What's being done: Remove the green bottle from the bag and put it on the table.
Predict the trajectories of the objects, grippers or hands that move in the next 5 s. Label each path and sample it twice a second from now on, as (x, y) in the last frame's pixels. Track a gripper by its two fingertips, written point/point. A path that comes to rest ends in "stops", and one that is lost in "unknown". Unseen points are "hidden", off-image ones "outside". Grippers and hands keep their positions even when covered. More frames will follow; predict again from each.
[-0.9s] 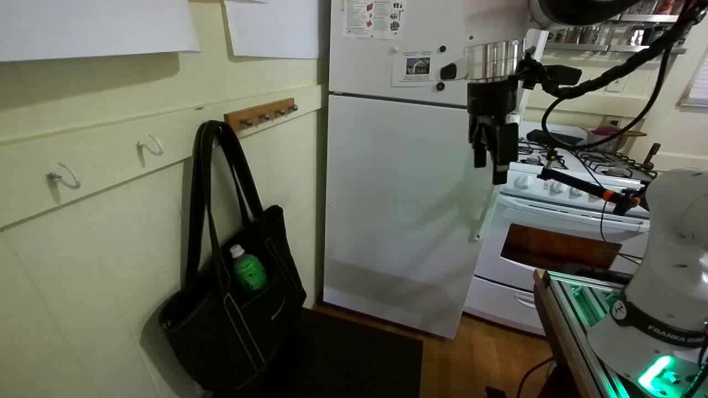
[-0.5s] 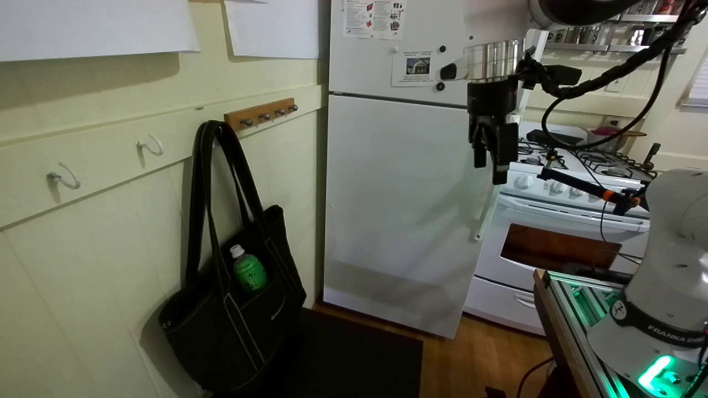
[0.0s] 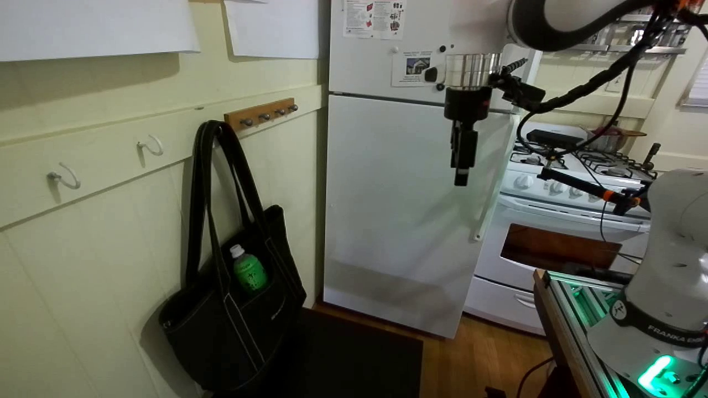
gripper: (456, 167)/(461, 185) (404, 178)/(401, 195) (360, 190)/(350, 206) (356, 193)/(346, 209) (338, 199)/(326, 215) (313, 215)/(302, 234) (290, 227)/(279, 246) (273, 233)/(261, 254) (261, 237)/(248, 258) (254, 240)/(242, 261) (249, 253)/(241, 267)

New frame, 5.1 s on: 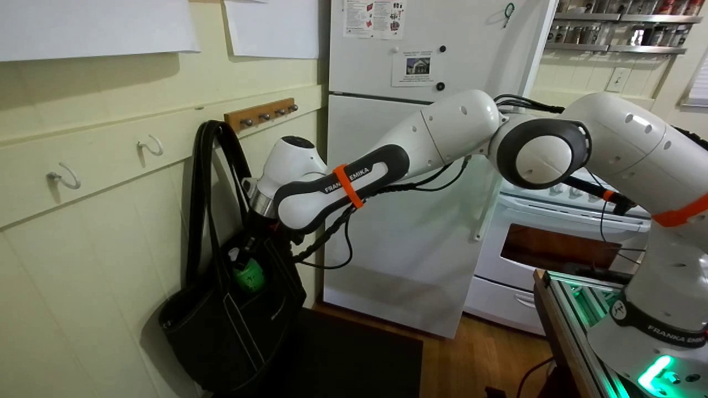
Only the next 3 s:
green bottle: (248, 272) (249, 273) (248, 274) (251, 273) (260, 263) (264, 262) (267, 261)
gripper: (248, 254)/(241, 268) (249, 251)/(237, 272) (242, 257)/(233, 273) (245, 260)/(240, 271) (255, 248)/(250, 257) (257, 240)/(253, 249) (263, 240)/(259, 249)

